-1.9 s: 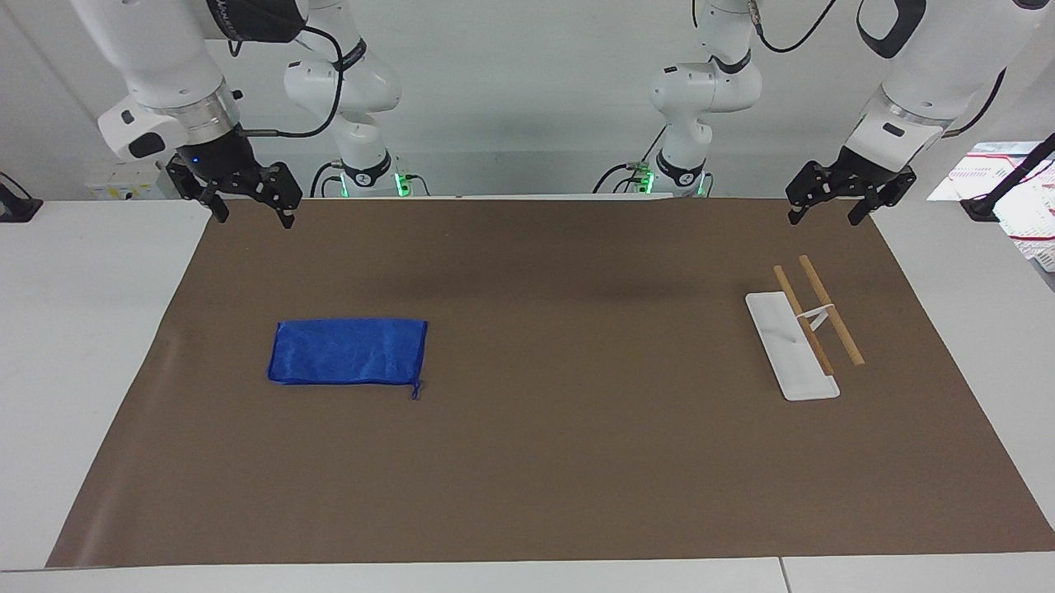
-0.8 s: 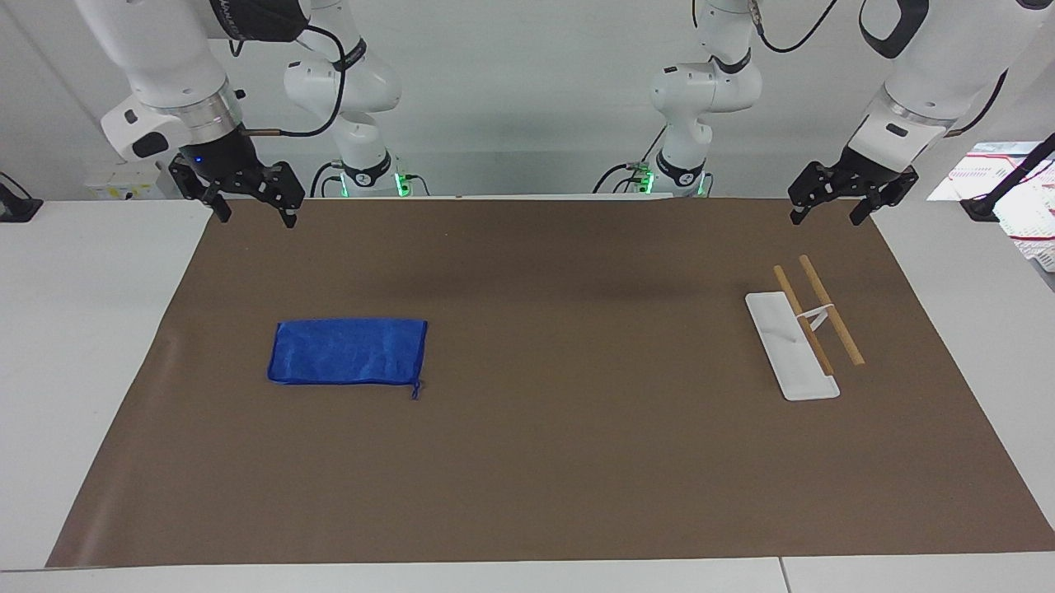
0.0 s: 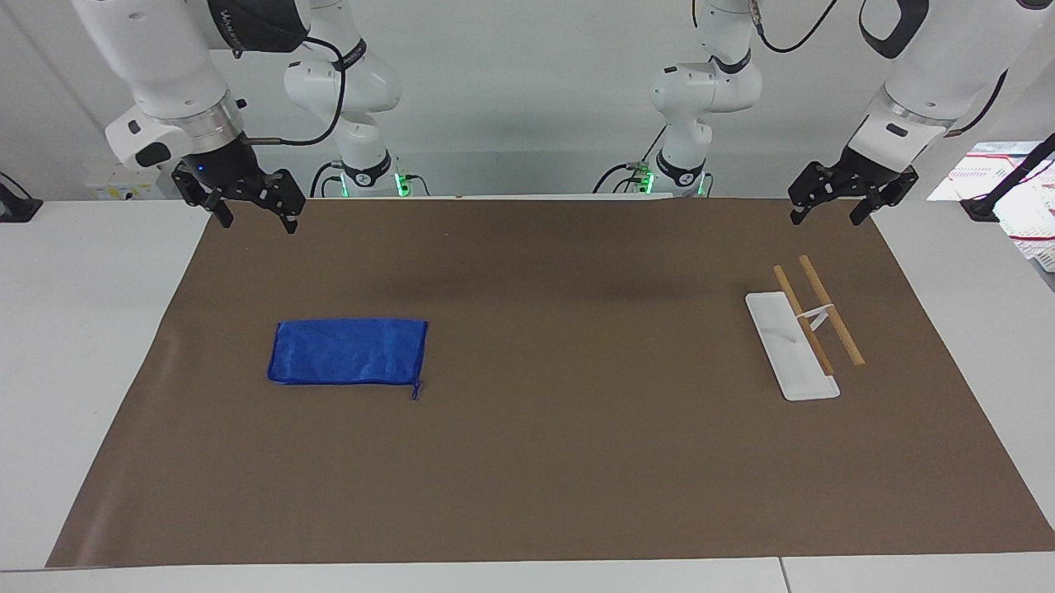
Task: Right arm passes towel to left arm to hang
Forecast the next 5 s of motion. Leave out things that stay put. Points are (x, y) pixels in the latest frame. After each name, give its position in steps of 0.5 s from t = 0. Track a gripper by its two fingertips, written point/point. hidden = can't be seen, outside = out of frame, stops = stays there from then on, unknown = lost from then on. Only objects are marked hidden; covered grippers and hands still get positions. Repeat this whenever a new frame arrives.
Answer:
robot's right gripper: (230, 221)/(290, 227) (231, 250)/(290, 254) (252, 318)/(308, 318) (267, 337)/(320, 337) (283, 346)/(332, 346) (298, 349)/(345, 347) (306, 361)/(351, 358) (307, 362)/(349, 359) (327, 364)/(333, 364) (321, 353)/(323, 353) (318, 323)/(320, 323)

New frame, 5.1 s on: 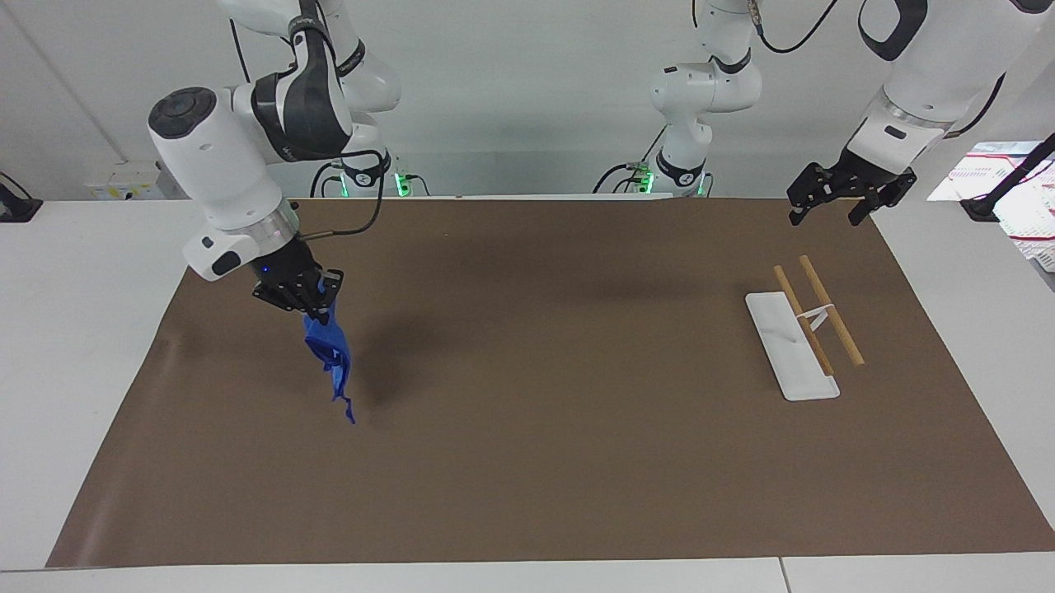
blue towel: (328, 344) (403, 316) (484, 311) (549, 306) (588, 299) (628, 275) (638, 276) (648, 270) (650, 270) (648, 275) (628, 324)
robot's left gripper: (796, 221)/(851, 221) (795, 222)/(850, 221) (788, 227)/(838, 223) (755, 237)/(796, 231) (712, 250)/(741, 237) (680, 276)/(690, 253) (668, 301)/(659, 271) (649, 311)/(634, 283) (651, 305)/(650, 304) (654, 300)/(654, 299) (662, 302)/(661, 301)
robot's right gripper: (321, 320)/(323, 320) (385, 299)/(387, 299) (465, 296)/(467, 297) (536, 284)/(537, 285) (586, 273)/(586, 273) (623, 253)/(623, 254) (636, 250)/(636, 251) (646, 242)/(646, 243) (646, 241)/(646, 243) (646, 242)/(646, 243) (618, 255)/(622, 266)

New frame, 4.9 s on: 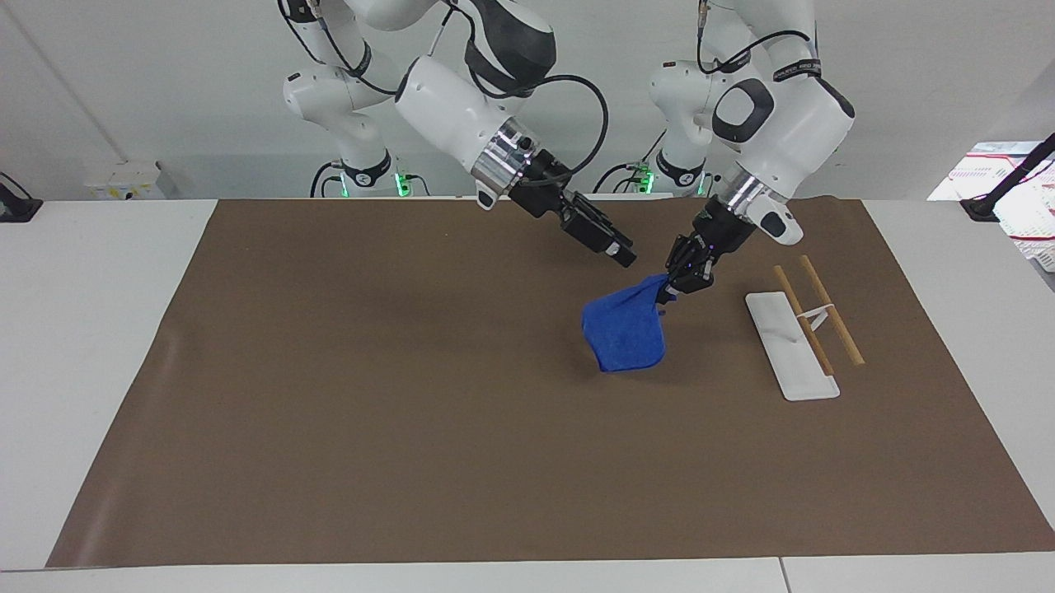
blue towel: (625, 326) (644, 315) (686, 298) (749, 292) (796, 292) (815, 295) (822, 300) (818, 303) (811, 306) (801, 309) (799, 310)
robot's left gripper: (659, 301)/(659, 301) (676, 298)/(676, 297) (719, 272)/(720, 271) (784, 275)/(785, 274) (849, 271)/(849, 270) (871, 275)/(871, 275) (895, 285)/(896, 285) (888, 289)/(889, 289) (888, 288)/(891, 286) (877, 292)/(909, 281) (835, 275)/(881, 271)
robot's right gripper: (629, 249)/(633, 260) (540, 300)/(567, 303) (416, 337)/(464, 335) (338, 308)/(395, 307) (266, 247)/(325, 250) (220, 212)/(278, 221) stops

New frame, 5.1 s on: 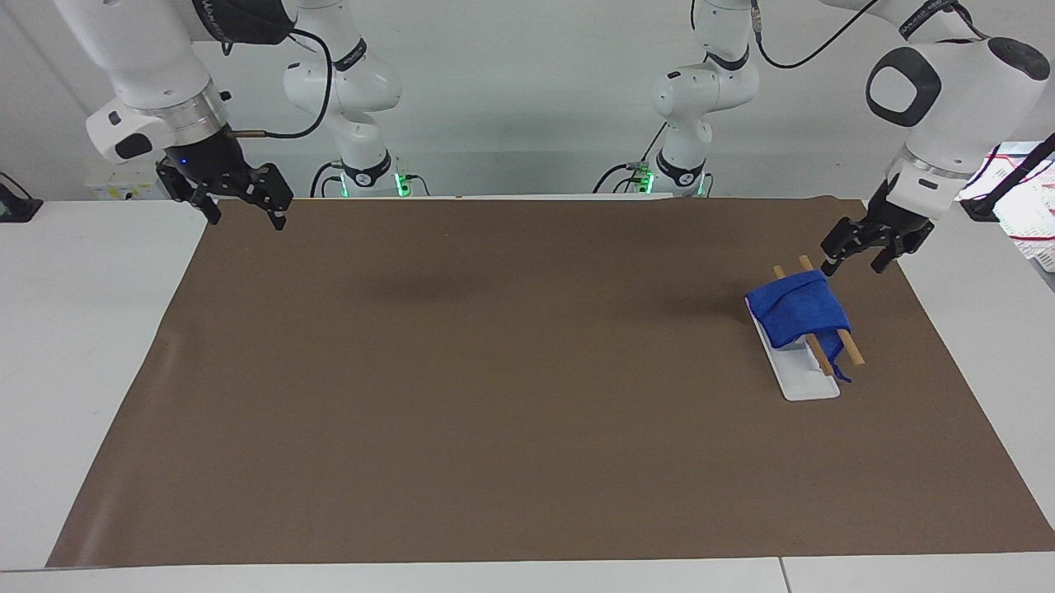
robot's left gripper: (827, 272)/(874, 269) (792, 241)/(844, 240) (799, 236)/(853, 236) (789, 227)/(843, 227) (786, 222)/(840, 221) (781, 226)/(838, 225) stops

